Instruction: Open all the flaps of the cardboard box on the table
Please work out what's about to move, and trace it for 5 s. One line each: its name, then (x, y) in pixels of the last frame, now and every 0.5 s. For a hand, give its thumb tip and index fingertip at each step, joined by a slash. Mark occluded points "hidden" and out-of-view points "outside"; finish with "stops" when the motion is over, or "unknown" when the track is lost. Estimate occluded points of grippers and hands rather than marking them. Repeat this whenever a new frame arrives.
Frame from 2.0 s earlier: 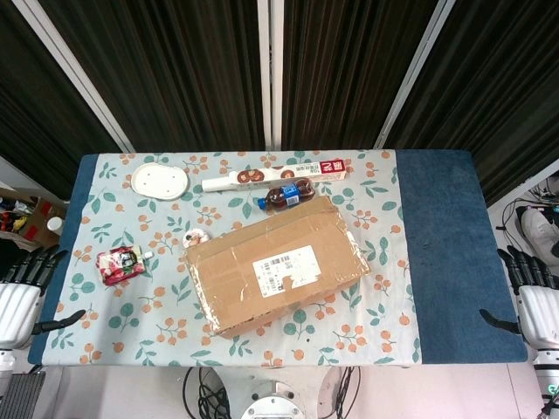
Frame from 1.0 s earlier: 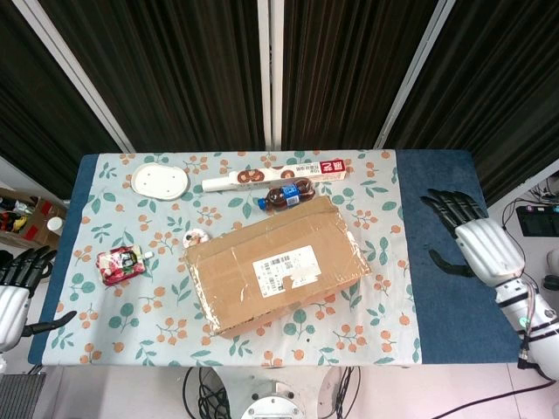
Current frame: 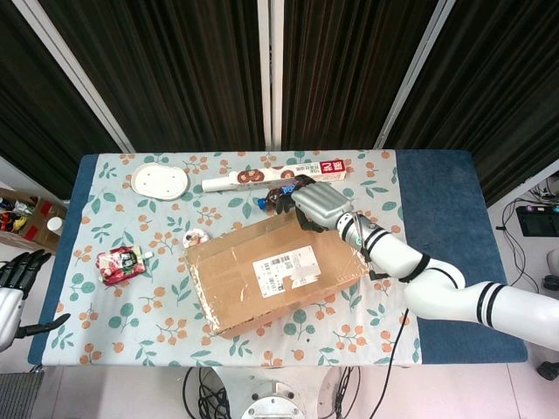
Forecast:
cardboard box: (276, 266) (276, 266) (276, 267) (278, 275) (279, 283) (276, 274) stops
left robot hand: (70, 315)/(51, 254) (70, 314)/(52, 253) (76, 314)/(59, 252) (81, 313)/(65, 250) (103, 310)/(91, 244) (154, 300)/(151, 230) (245, 288)/(254, 214) (286, 298)/(300, 228) (294, 294)/(309, 227) stops
right robot hand: (298, 212)/(279, 212) (306, 218)/(287, 218) (340, 228)/(311, 222) (398, 262)/(355, 241) (462, 282)/(435, 240) (517, 255)/(545, 190) (548, 258)/(557, 196) outside outside outside (548, 260)/(557, 201)

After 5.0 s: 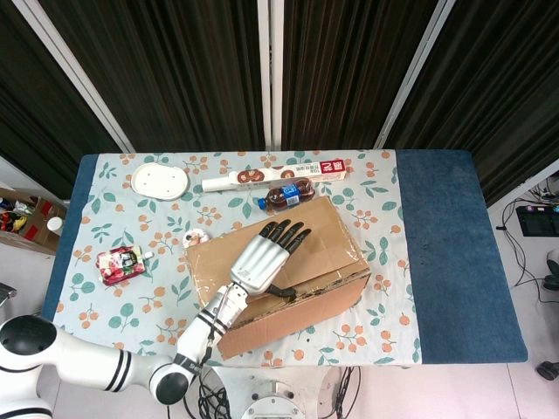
cardboard box: (276, 274) (273, 265) (261, 256) (259, 246) (259, 251) stops
left robot hand: (293, 294)/(310, 230) (284, 276)/(304, 222) (253, 238)/(265, 184) (212, 195)/(213, 141) (166, 204)/(157, 136) (101, 257)/(80, 193) (54, 291)/(19, 231) (41, 298)/(3, 240) (35, 298)/(1, 243) (32, 299)/(0, 245) (31, 300)/(0, 246)
right robot hand: (548, 260)/(557, 201) (545, 261)/(557, 199) (545, 259)/(557, 197) (541, 257)/(557, 193) (523, 254)/(543, 189) (448, 244)/(445, 198) (352, 240)/(322, 230) (303, 251)/(289, 258) (287, 260)/(269, 265) (279, 265)/(261, 268) (282, 259)/(265, 264)

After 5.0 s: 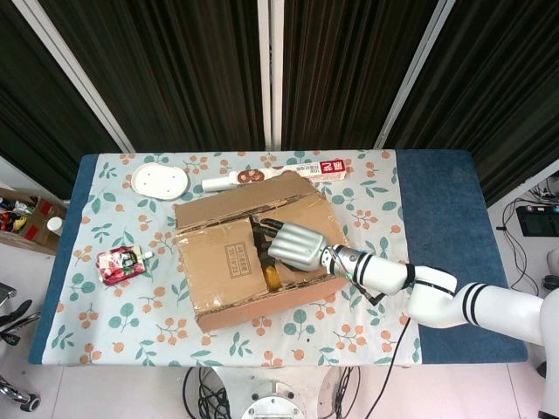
cardboard box: (264, 251) (271, 248) (275, 246) (280, 243) (282, 242) (277, 246) (277, 246) (277, 246) (277, 246) (273, 247) (272, 247)
left robot hand: (31, 300)/(0, 246) (32, 301)/(0, 246) (40, 299)/(2, 242) (49, 298)/(11, 238) (58, 297)/(23, 235) (57, 298)/(21, 237) (46, 300)/(9, 242) (32, 299)/(0, 245) (27, 301)/(0, 248) (26, 301)/(0, 248) (12, 304)/(0, 253)
right robot hand: (282, 259)/(265, 264) (295, 244)/(279, 235) (327, 228)/(314, 230) (373, 221)/(355, 222) (420, 217)/(394, 214) (410, 218)/(379, 190) (334, 229)/(304, 181) (270, 242)/(237, 205) (264, 250)/(225, 209) (247, 244)/(207, 189) (199, 239)/(152, 183)

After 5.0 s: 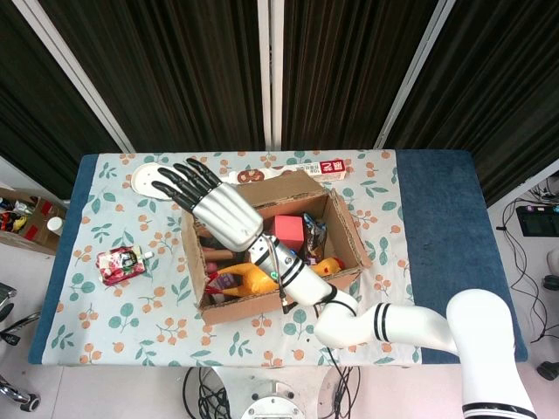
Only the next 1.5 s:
cardboard box: (272, 247) (259, 250) (270, 249) (270, 249)
left robot hand: (12, 304)/(0, 253) (4, 308)/(0, 258) (8, 311)/(0, 259) (19, 314)/(0, 260)
right robot hand: (199, 239)/(152, 183) (162, 252)/(114, 196) (216, 248)/(175, 191) (356, 241)/(332, 178)

